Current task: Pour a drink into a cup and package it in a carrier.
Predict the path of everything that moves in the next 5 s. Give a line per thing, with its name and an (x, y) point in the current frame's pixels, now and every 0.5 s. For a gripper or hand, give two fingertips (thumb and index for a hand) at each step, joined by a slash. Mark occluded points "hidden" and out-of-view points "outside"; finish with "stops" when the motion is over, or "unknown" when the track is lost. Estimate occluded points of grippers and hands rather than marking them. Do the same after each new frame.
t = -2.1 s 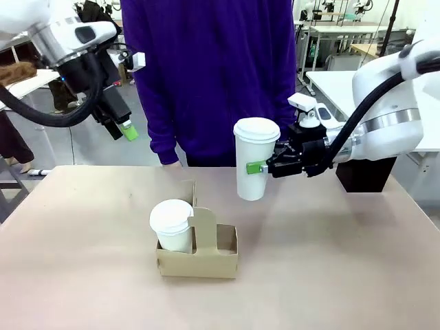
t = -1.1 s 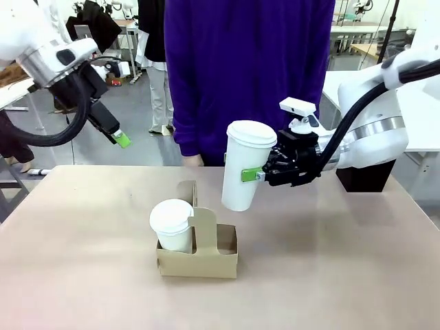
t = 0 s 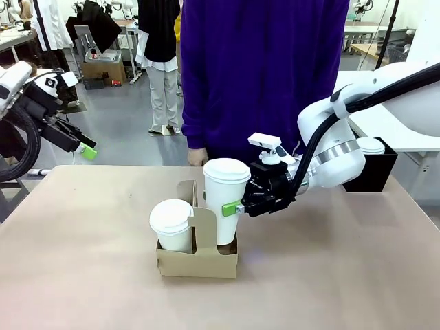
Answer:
white lidded paper cup: (225, 201) (226, 211) (226, 221) (224, 227) (222, 232) stops
hand on the left: (206, 164)/(202, 168) (207, 164)/(203, 170) (208, 165)/(204, 171) (208, 165)/(204, 171) (208, 165)/(203, 171) (207, 165)/(203, 171) (206, 165)/(202, 170) (205, 164)/(201, 170) (204, 164)/(200, 169) (204, 159)/(201, 164) (197, 159)/(189, 166)
robot's right gripper: (204, 197)/(221, 210) (204, 208)/(222, 221) (205, 221)/(223, 237) (203, 229)/(221, 247) (204, 227)/(225, 247) (210, 218)/(230, 239) (232, 196)/(251, 218) (292, 179)/(299, 195) (352, 163)/(343, 176) (357, 163)/(346, 174) (356, 163)/(345, 174)

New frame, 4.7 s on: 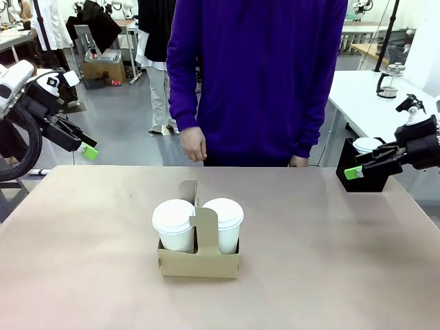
white lidded paper cup: (222, 231) (222, 231) (223, 231) (241, 193) (281, 139) (319, 105) (352, 101) (375, 87) (390, 85) stops
white lidded paper cup: (177, 232) (177, 232) (177, 231) (201, 194) (258, 144) (314, 111) (362, 105) (399, 89) hidden hidden hidden
brown cardboard cup carrier: (198, 241) (198, 241) (199, 240) (219, 203) (268, 148) (315, 113) (353, 109) (385, 93) (399, 88) stops
hand on the left: (205, 155)/(201, 160) (192, 161)/(181, 169) (201, 197)/(192, 201) (229, 157)/(221, 162) (277, 111)/(269, 116) (324, 82)/(319, 88) (371, 77)/(367, 84) (405, 67)/(401, 72) (419, 66)/(421, 68) (414, 66)/(417, 63) (367, 102)/(373, 101)
hand on the right: (290, 166)/(294, 172) (292, 165)/(296, 168) (278, 151)/(277, 156) (268, 143)/(267, 148) outside outside outside outside outside outside outside

